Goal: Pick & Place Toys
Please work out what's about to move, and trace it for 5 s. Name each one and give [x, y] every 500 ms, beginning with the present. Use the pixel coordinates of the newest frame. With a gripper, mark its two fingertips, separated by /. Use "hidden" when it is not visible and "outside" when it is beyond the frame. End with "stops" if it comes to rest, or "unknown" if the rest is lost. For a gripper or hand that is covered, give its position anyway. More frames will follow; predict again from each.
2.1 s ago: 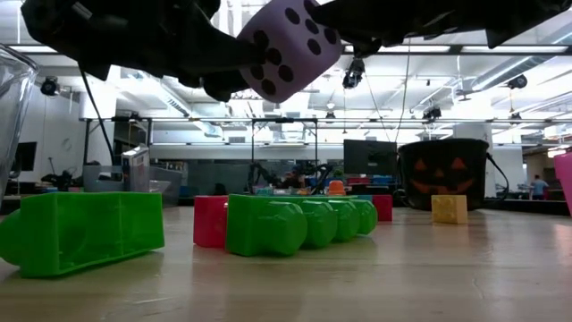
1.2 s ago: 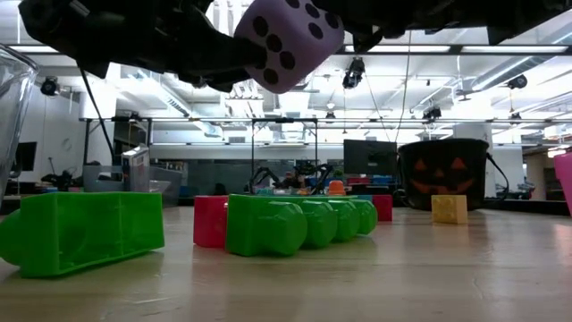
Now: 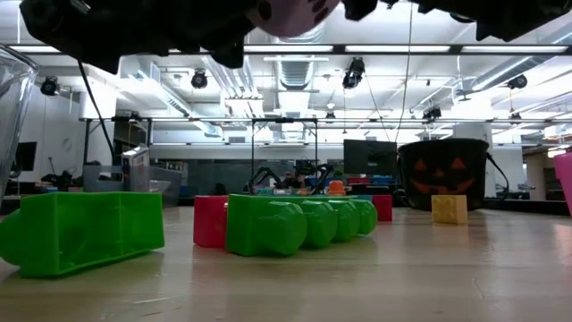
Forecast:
robot's left gripper: outside outside outside outside outside outside [126, 20]/[97, 3] [177, 58]/[160, 46] [190, 89]/[175, 82] stops
robot's right gripper: outside outside outside outside outside outside outside outside/[356, 21] [355, 89]/[351, 105] [383, 151]/[379, 149] [385, 196]/[379, 189]

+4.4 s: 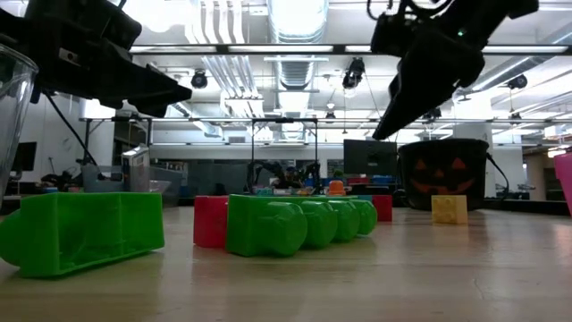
small red block: [379, 208] [379, 208] [379, 208] [384, 202] [384, 135] [400, 16] [522, 4] hidden hidden hidden hidden
robot's right gripper: [378, 138]/[375, 140] [389, 188]/[382, 182] [382, 223]/[375, 214] [383, 217]/[381, 215] [375, 155]/[372, 156] outside/[379, 1] outside/[552, 8] outside outside outside [458, 68]/[455, 78]

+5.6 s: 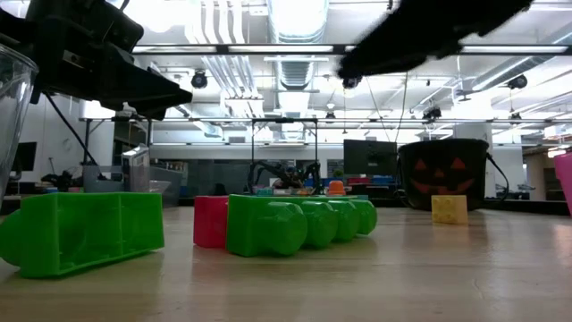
small teal block: [357, 207] [357, 207] [357, 207] [357, 207] [357, 207] [349, 195] [311, 136] [288, 101] hidden hidden hidden
robot's right gripper: [339, 63]/[335, 74] [277, 152]/[281, 155] [334, 177]/[338, 174] [343, 190]/[355, 188] [348, 224]/[359, 216] [351, 216]/[354, 214] [326, 193]/[327, 192] [275, 36]/[272, 44] outside/[384, 10] outside outside

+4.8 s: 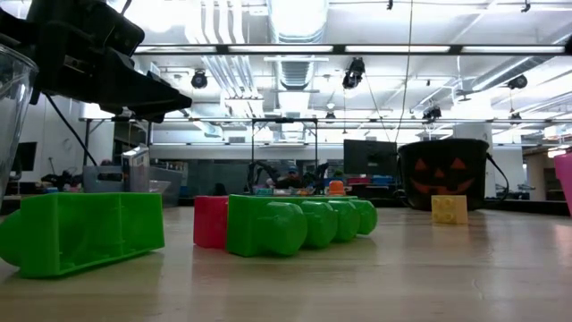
long green four-stud block: [299, 223] [299, 223] [299, 223] [299, 223] [299, 223] [299, 223] [299, 223] [298, 222] [304, 193] [286, 104] [318, 35]
pink-red two-stud block: [229, 221] [229, 221] [229, 221] [229, 221] [229, 221] [229, 221] [229, 221] [219, 220] [211, 218] stops
robot's right gripper: outside outside outside [503, 23]/[492, 42] [468, 32]/[453, 52] [376, 54]/[350, 95] [372, 192]/[342, 187] [356, 255]/[314, 232] [347, 210]/[332, 204] [294, 98]/[278, 106] [304, 25]/[289, 44]

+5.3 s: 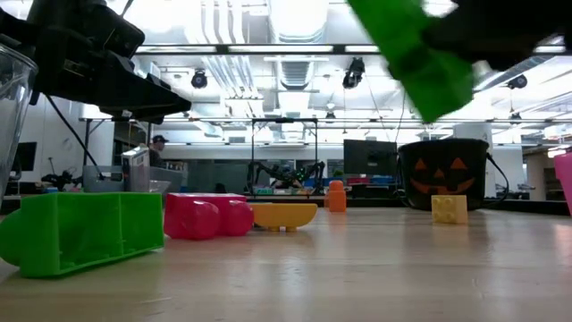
long green four-stud block: [408, 40] [523, 25] hidden hidden hidden hidden hidden hidden hidden hidden hidden
small yellow square block: [450, 209] [450, 209] [450, 209] [450, 209] [450, 209] [450, 209] [450, 209] [450, 209] [450, 209] [445, 209] [408, 164]
robot's right gripper: [417, 48]/[397, 68] [560, 38]/[537, 61] outside outside outside [483, 58]/[482, 71] [449, 139]/[460, 135] [443, 181]/[451, 173] [441, 211]/[450, 205] [449, 232]/[453, 226] [416, 185]/[416, 185]

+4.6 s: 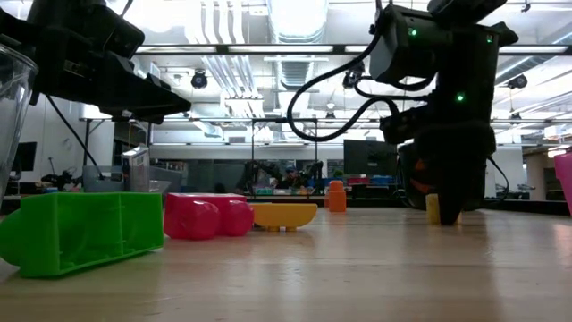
small yellow square block: [444, 209] [399, 153] [373, 52] [468, 64] [518, 70] hidden hidden hidden hidden hidden hidden
robot's right gripper: [448, 229]/[449, 226] [399, 164]/[399, 165] [363, 60]/[358, 67] [476, 79]/[463, 90] outside/[564, 75] outside outside [518, 66]/[504, 83] [393, 86]/[404, 84] [310, 180]/[311, 173] [283, 252]/[282, 241]

